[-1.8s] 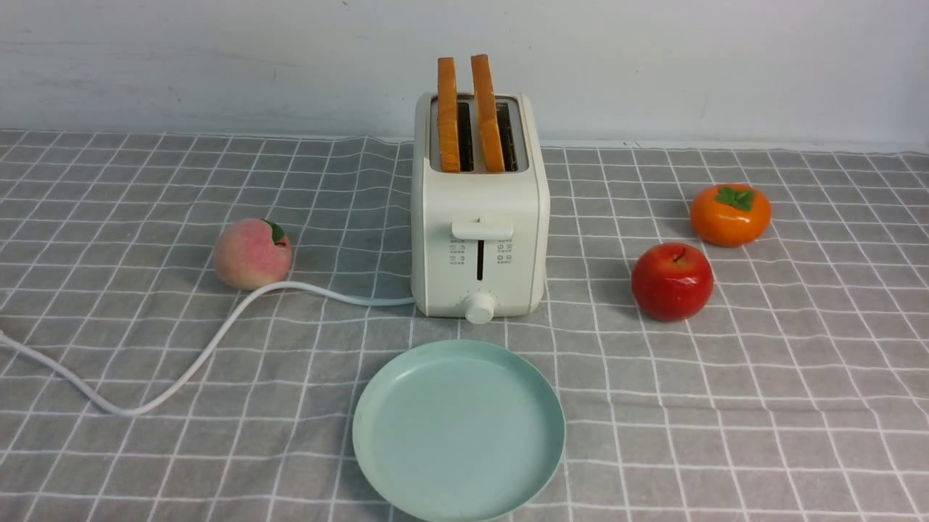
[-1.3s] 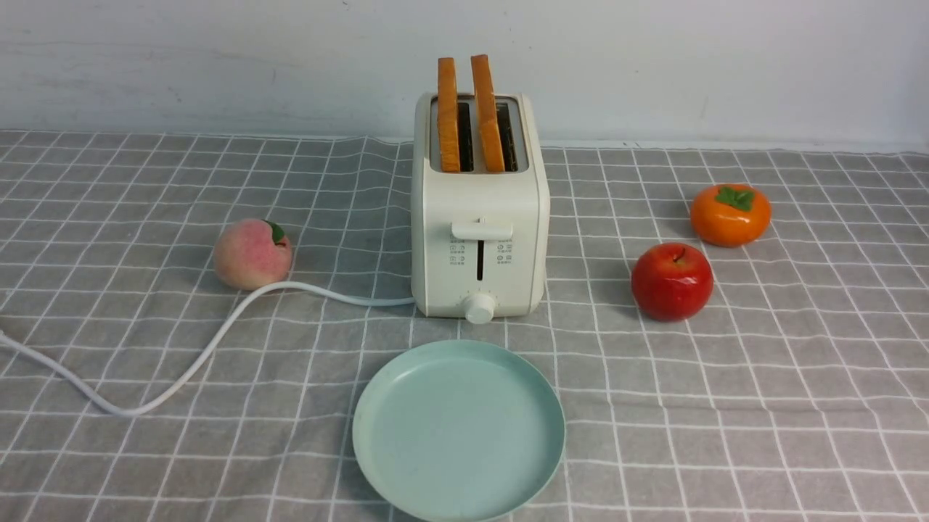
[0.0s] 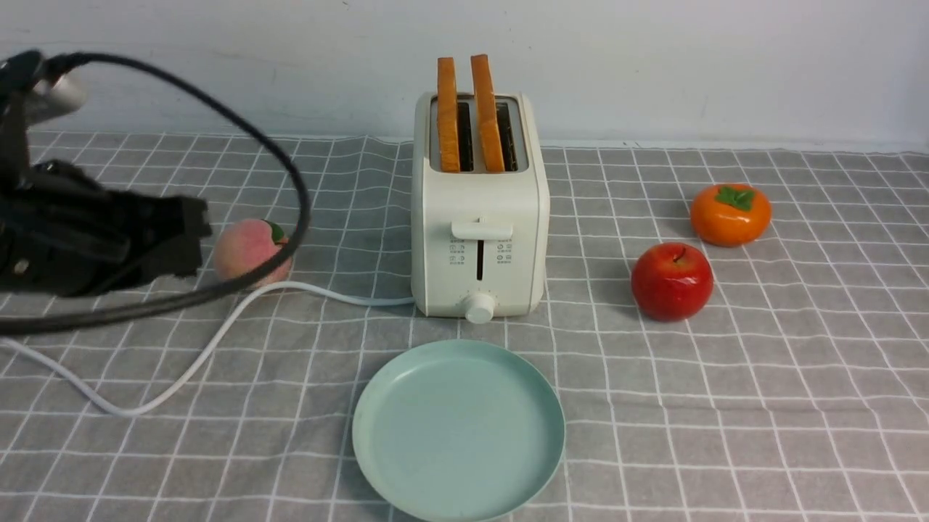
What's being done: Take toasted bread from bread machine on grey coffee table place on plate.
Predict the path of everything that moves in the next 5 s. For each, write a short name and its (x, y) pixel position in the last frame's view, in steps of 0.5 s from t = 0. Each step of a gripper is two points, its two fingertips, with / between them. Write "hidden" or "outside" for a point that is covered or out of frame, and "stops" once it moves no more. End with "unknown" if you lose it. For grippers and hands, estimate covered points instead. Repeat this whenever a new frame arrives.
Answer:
toasted bread slice: (449, 129) (449, 129) (449, 129) (417, 57) (410, 114) (441, 362) (457, 402) (451, 409) (444, 417) (438, 423) (438, 423)
toasted bread slice: (489, 128) (489, 128) (489, 128) (489, 128) (489, 128) (489, 128) (489, 128) (489, 128) (489, 128) (490, 126) (545, 97)
robot's left gripper: (198, 259)/(198, 259) (396, 114)/(402, 113) (421, 127)/(475, 118) (438, 97)/(446, 97) (338, 26)/(351, 24) (405, 352)/(413, 346) (405, 409)/(444, 394) (314, 402)/(346, 401) (105, 439)/(105, 439) outside outside
robot's right gripper: outside outside outside outside outside outside outside outside (679, 173)/(694, 171) (465, 109)/(526, 89) (508, 63)/(521, 58)

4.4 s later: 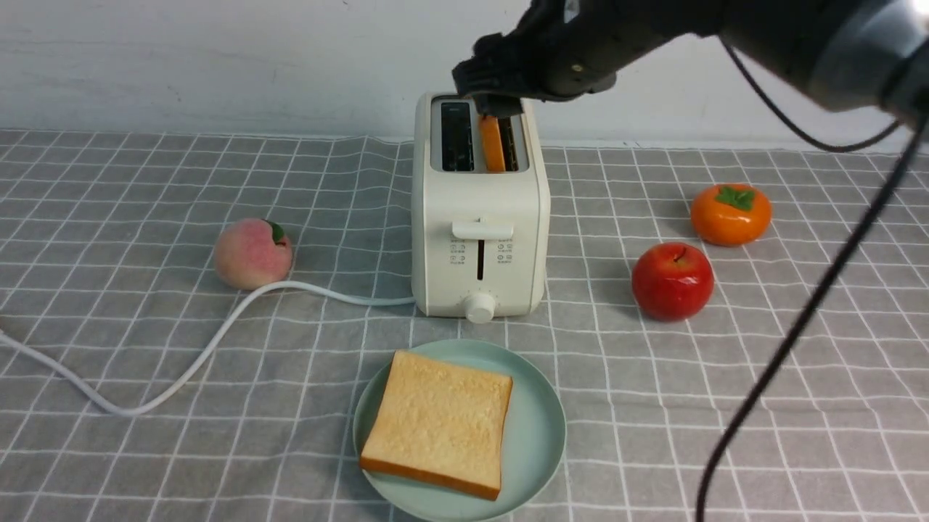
toasted bread slice: (489, 128) (495, 122) (743, 0) (514, 384) (447, 392) (451, 407) (463, 423) stops
robot's left gripper: outside outside outside outside (7, 483)/(7, 483) (6, 489)/(6, 489) (9, 477)/(9, 477) (19, 425)/(19, 425) (19, 395)/(21, 395) (18, 395)/(22, 394) (1, 467)/(7, 466)
robot's right gripper: (483, 101)/(539, 84) (495, 113)/(506, 108) outside (556, 348)/(568, 341) (457, 369)/(469, 370) (497, 373)/(547, 371) (819, 211)/(828, 209) outside outside stops

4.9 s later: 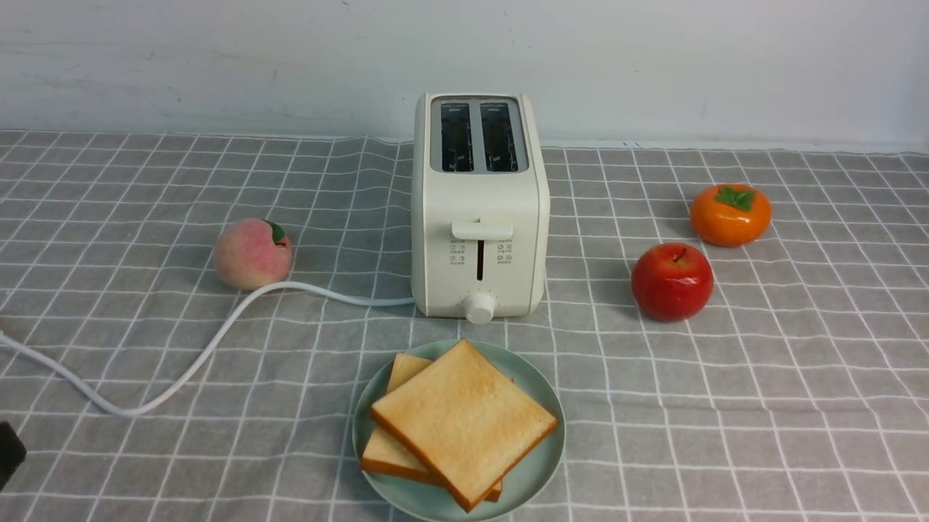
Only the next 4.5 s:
robot's left gripper: (10, 443)/(15, 443) outside outside stops

